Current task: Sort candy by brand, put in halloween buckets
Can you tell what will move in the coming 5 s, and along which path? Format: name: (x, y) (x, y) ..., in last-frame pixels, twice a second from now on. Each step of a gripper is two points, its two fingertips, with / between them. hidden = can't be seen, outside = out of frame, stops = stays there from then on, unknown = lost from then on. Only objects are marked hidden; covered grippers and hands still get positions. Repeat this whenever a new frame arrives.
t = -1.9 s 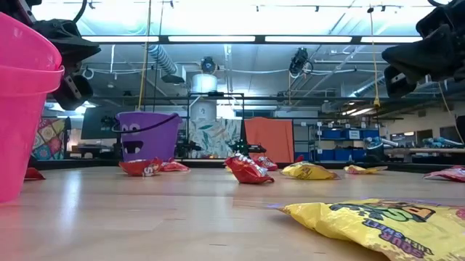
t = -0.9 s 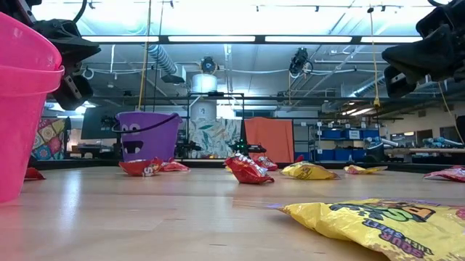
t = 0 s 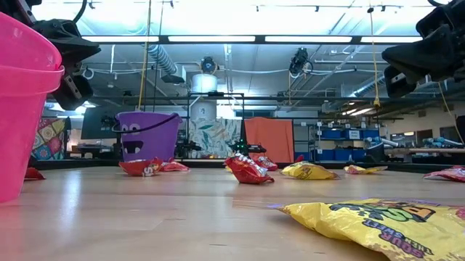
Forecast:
robot's left gripper: (96, 49)/(95, 46) (96, 49)/(95, 46) (96, 49)/(95, 46) (96, 49)/(95, 46) (96, 49)/(95, 46) (96, 49)/(95, 46) (96, 49)/(95, 46) (96, 49)/(95, 46) (109, 54)/(107, 51) (115, 42)/(114, 39) (115, 14)/(114, 11)
robot's right gripper: (384, 55)/(380, 57) (384, 55)/(380, 57) (384, 55)/(380, 57) (384, 55)/(380, 57) (384, 55)/(380, 57) (384, 55)/(380, 58) (383, 53)/(380, 55) (378, 44)/(375, 46) (369, 33)/(368, 36) (349, 4)/(348, 7) (268, 11)/(268, 12)

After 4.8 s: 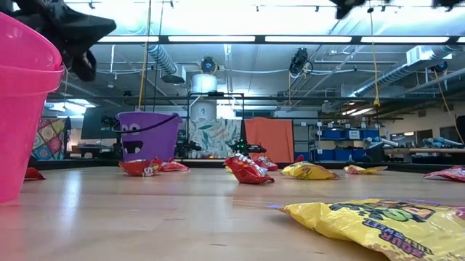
robot's left gripper: (116, 25)/(115, 23) (118, 19)/(118, 17) outside (168, 54)/(168, 54) (180, 77)/(180, 78) (175, 74)/(175, 74) (158, 51)/(160, 49) (160, 45)/(160, 40) (161, 42)/(162, 36) (163, 37)/(164, 30) (166, 30)/(165, 21)
robot's right gripper: outside (255, 18)/(255, 19) (251, 13)/(251, 14) (251, 13)/(251, 15) (249, 4)/(249, 6) (227, 58)/(228, 59) (226, 83)/(227, 85) (201, 92)/(204, 101) (170, 110)/(178, 118) (161, 135)/(173, 143) (169, 140)/(181, 145)

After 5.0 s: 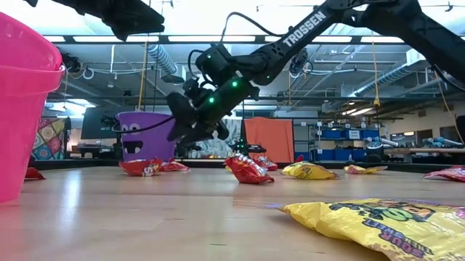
robot's left gripper: (166, 30)/(165, 21) (167, 25)/(166, 16) (167, 24)/(166, 14) (168, 23)/(167, 13) (167, 24)/(166, 14) (155, 61)/(154, 57) (173, 123)/(168, 133) (181, 130)/(171, 141) (172, 143)/(158, 151) (169, 156)/(153, 162) (183, 154)/(170, 161)
robot's right gripper: (169, 140)/(181, 145) (166, 139)/(178, 146) (172, 140)/(184, 144) (169, 143)/(181, 148) (161, 142)/(172, 147) (189, 54)/(196, 58) outside (220, 5)/(225, 10) outside/(226, 5) outside/(225, 3) outside/(224, 1)

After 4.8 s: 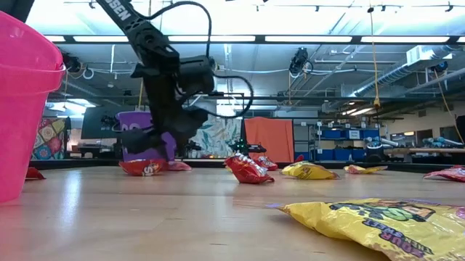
red Skittles packet: (174, 166) (177, 166) (182, 166) (186, 165) (175, 109) (165, 53) (156, 16) (153, 55) (151, 78) hidden hidden
robot's left gripper: (182, 155)/(168, 162) (181, 158)/(168, 165) (178, 168)/(167, 174) (185, 168)/(184, 168) (214, 139)/(214, 139) (197, 45)/(197, 45) (155, 16)/(155, 16) (153, 59)/(153, 59) (162, 87)/(162, 87) (158, 97)/(159, 97) (161, 94)/(167, 93)
robot's right gripper: outside/(224, 1) outside outside outside outside outside (286, 5)/(290, 9) (297, 12)/(302, 17) (295, 4)/(300, 10) outside/(298, 1) outside/(298, 1)

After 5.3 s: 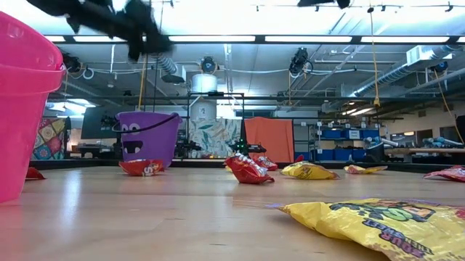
red Skittles packet: (263, 164) (263, 164) (263, 164) (263, 164) (263, 164) (264, 164) (266, 164) (257, 149) (214, 77) (183, 69) (160, 75)
robot's left gripper: (175, 51)/(178, 44) outside (161, 7)/outside outside outside outside outside outside outside outside outside
robot's right gripper: (290, 4)/(295, 10) (264, 85)/(269, 88) (266, 141)/(272, 142) (255, 144)/(260, 147) (258, 151)/(261, 151) (259, 150)/(263, 151) (260, 167)/(264, 167) (257, 161)/(257, 161) (204, 68)/(204, 68) (185, 66)/(185, 66) (154, 71)/(154, 71)

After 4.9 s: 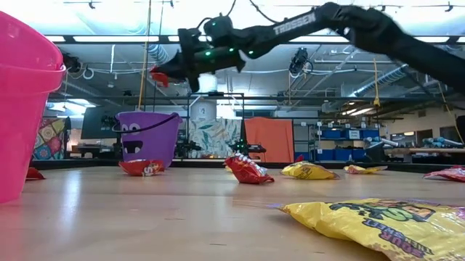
robot's left gripper: outside outside outside outside (176, 18)/(172, 5) (222, 89)/(224, 85) (237, 125)/(242, 125) (233, 152)/(239, 155) (232, 159)/(238, 160) (233, 160)/(240, 159) (235, 173)/(241, 172)
robot's right gripper: (156, 70)/(156, 70) (164, 82)/(164, 82) (159, 75)/(161, 80) (166, 50)/(168, 57) outside outside outside outside outside outside outside

